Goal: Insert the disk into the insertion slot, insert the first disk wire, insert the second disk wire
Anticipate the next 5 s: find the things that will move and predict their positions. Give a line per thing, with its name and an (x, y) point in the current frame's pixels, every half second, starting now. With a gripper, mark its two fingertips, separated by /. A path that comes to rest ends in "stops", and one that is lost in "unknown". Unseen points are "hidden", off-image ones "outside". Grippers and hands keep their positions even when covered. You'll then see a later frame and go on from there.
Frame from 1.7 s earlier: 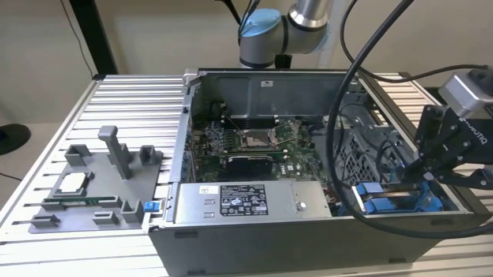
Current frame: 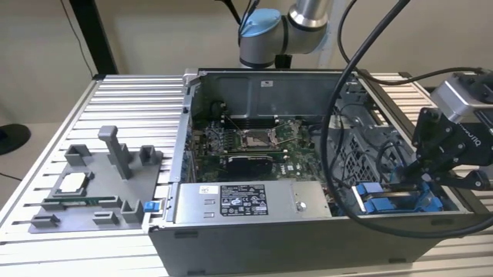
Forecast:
gripper: (412, 173)/(412, 173) (411, 174)/(411, 174) (411, 175)/(411, 175) (411, 175)/(411, 175) (410, 175)/(410, 175) (410, 176)/(410, 176) (408, 178)/(408, 178) (407, 179)/(407, 179) (411, 173)/(411, 173) (418, 164)/(418, 164) (421, 160)/(421, 160)

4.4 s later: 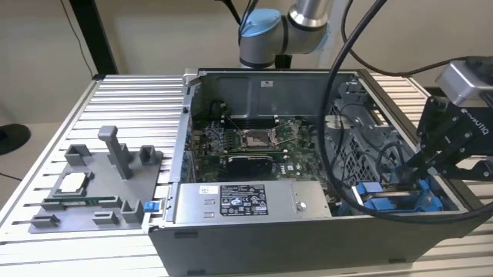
gripper: (417, 166)/(417, 166) (421, 160)/(421, 160) (429, 159)/(429, 159) (438, 159)/(438, 159) (431, 133)/(464, 182) (428, 135)/(460, 184) (426, 136)/(458, 185) (425, 136)/(456, 185) (424, 137)/(452, 185) (423, 137)/(449, 185) (422, 136)/(446, 183)

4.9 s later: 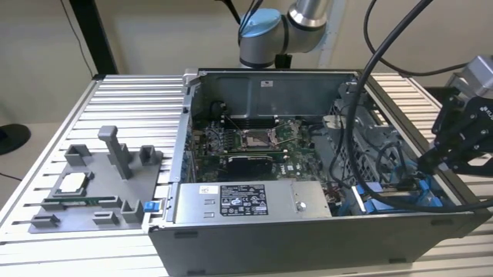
gripper: (422, 136)/(446, 184) (423, 144)/(438, 175) (424, 160)/(424, 160) (425, 157)/(425, 157) (426, 151)/(426, 151) (427, 146)/(427, 146) (421, 146)/(421, 146) (413, 145)/(413, 145) (406, 146)/(406, 146) (405, 148)/(405, 148) (406, 150)/(406, 150)

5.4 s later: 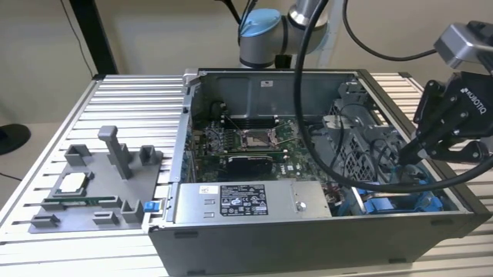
gripper: (408, 155)/(408, 155) (408, 160)/(408, 160) (405, 162)/(405, 162) (408, 163)/(408, 163) (410, 164)/(410, 164) (409, 164)/(409, 164) (404, 168)/(404, 168) stops

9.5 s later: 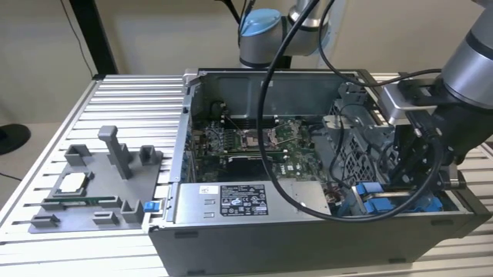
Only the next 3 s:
gripper: (398, 178)/(398, 178) (390, 152)/(414, 200) (395, 145)/(420, 193) (402, 135)/(429, 183) (409, 124)/(438, 173) (413, 117)/(444, 167) (413, 117)/(444, 166)

